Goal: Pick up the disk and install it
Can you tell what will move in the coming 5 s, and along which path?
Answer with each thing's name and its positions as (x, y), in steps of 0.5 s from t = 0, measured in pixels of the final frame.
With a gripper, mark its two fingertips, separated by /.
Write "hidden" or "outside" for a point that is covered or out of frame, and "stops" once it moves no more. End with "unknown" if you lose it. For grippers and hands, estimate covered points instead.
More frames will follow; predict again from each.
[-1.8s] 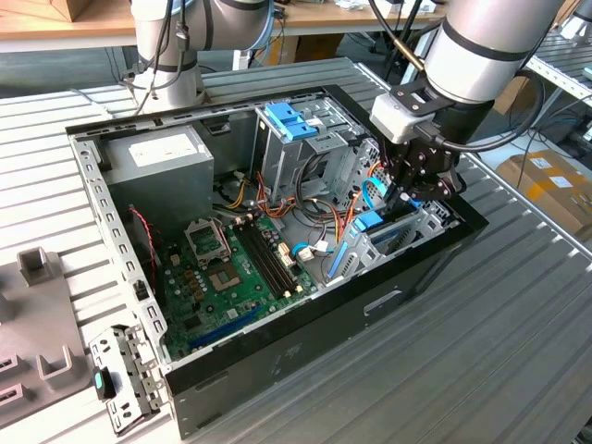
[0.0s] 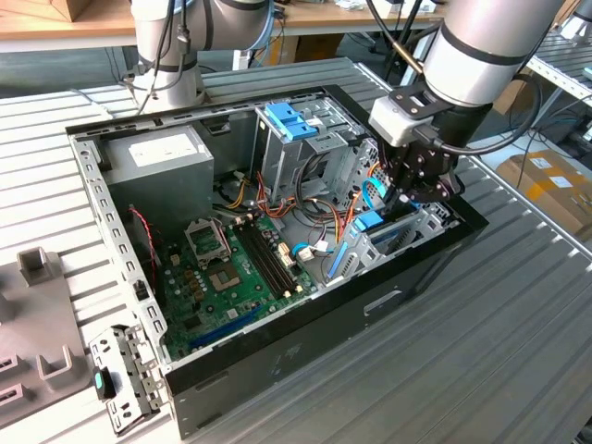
gripper: (392, 200)/(395, 203) (392, 200)/(395, 204) (391, 202)/(394, 205) (391, 202)/(394, 205) (391, 202)/(394, 205) (387, 197)/(398, 210) (383, 191)/(403, 214) (383, 191)/(404, 214) (386, 186)/(407, 209) (390, 180)/(412, 203) (391, 179)/(413, 202)

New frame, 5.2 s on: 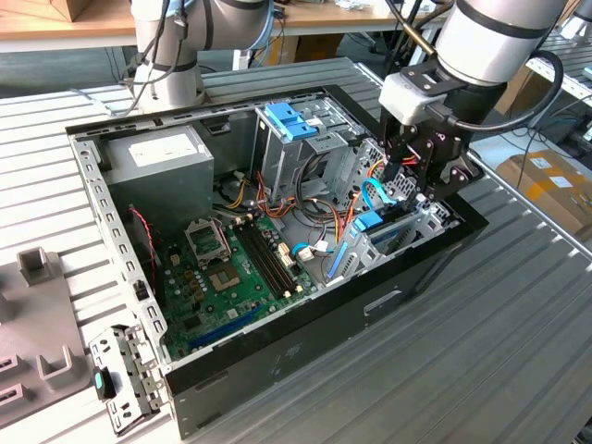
gripper: (389, 180)/(410, 203) (385, 181)/(407, 205) (388, 180)/(409, 204) (391, 180)/(412, 203) (390, 178)/(411, 201) (391, 178)/(411, 201) (391, 177)/(411, 201) (392, 176)/(413, 199) (396, 173)/(417, 196) (399, 171)/(420, 193) (403, 168)/(425, 190)

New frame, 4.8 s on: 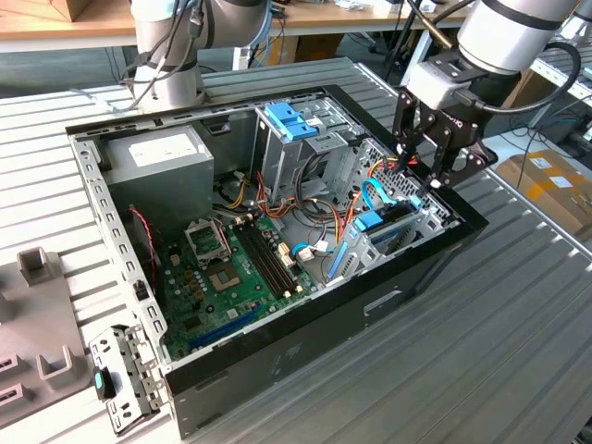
gripper: (401, 169)/(423, 191) (404, 167)/(427, 189) (405, 167)/(430, 187) (405, 167)/(431, 186) (404, 168)/(431, 185) (404, 168)/(433, 183) (405, 169)/(434, 182) (405, 170)/(435, 180) (407, 169)/(436, 179) (407, 167)/(436, 176) (406, 165)/(434, 173)

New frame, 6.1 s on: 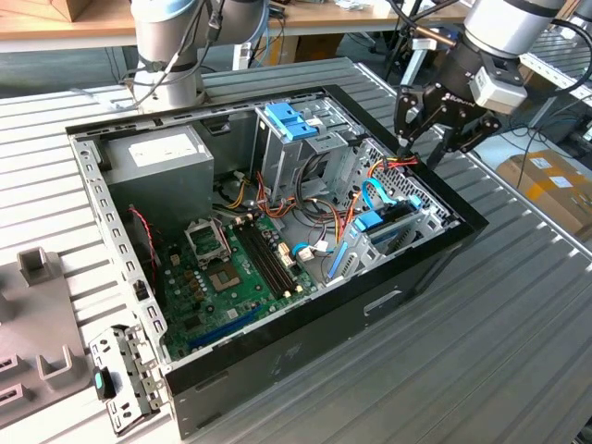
gripper: (402, 157)/(430, 164) (401, 155)/(429, 162) (401, 155)/(428, 162) (407, 157)/(421, 161) (407, 156)/(422, 160) stops

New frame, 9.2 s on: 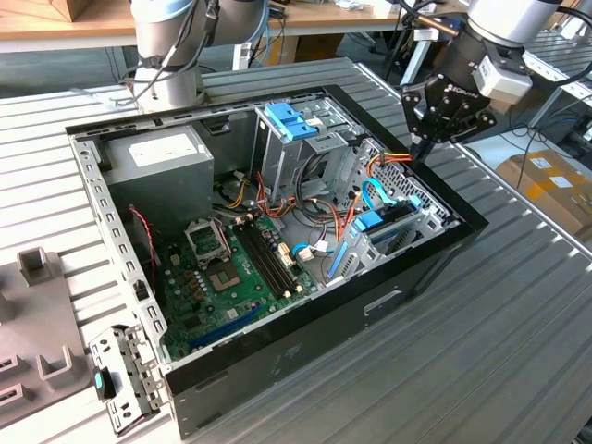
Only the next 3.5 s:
gripper: (415, 154)/(419, 155) (410, 155)/(414, 156) (405, 157)/(410, 158) stops

